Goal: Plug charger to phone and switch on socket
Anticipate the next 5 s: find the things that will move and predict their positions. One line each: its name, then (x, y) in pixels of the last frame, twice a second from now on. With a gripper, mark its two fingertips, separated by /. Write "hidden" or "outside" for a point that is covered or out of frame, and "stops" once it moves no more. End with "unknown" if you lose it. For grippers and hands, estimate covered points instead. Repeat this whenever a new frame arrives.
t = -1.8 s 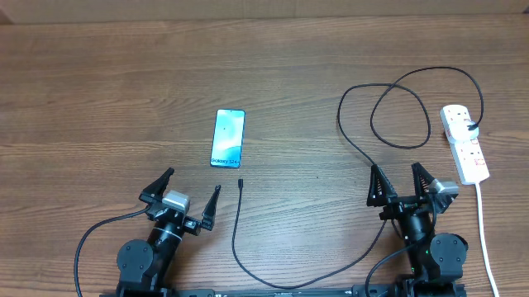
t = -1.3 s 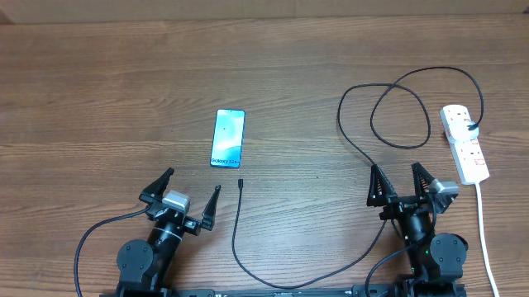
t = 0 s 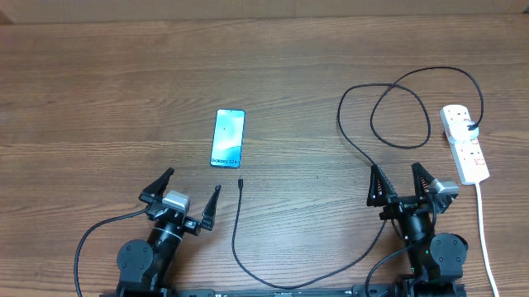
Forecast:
robot's left gripper: (173, 171)/(215, 186) (173, 171)/(215, 186) (173, 171)/(215, 186) (173, 171)/(215, 186) (173, 171)/(215, 186) (173, 171)/(215, 186) (173, 171)/(215, 186) (173, 171)/(215, 186) (173, 170)/(216, 186) (166, 172)/(213, 196) (150, 150)/(203, 172)

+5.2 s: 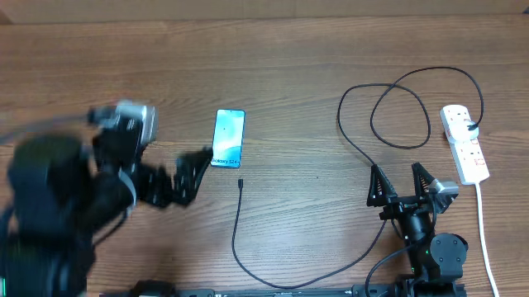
robot's left gripper: (156, 133)/(207, 146) (213, 135)/(220, 134) (230, 152)/(231, 152) (206, 145)/(243, 140) (204, 135)/(241, 130) (212, 138)/(247, 134) (211, 139)/(246, 134) (208, 134)/(243, 130) (208, 134)/(237, 130) (204, 144)/(240, 140) (206, 149)/(242, 145)

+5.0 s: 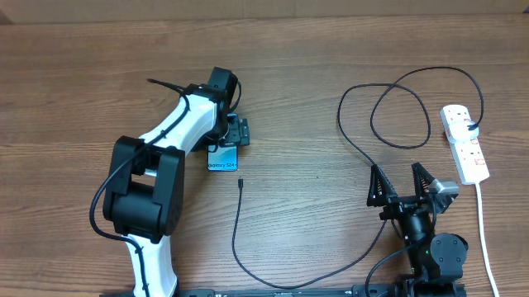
blue-screen smartphone: (223, 143) (228, 147) (231, 152) stops
robot's left gripper: (206, 149)/(242, 145) (216, 155)/(247, 153) (213, 167)/(249, 164) (215, 158)/(251, 154) stops

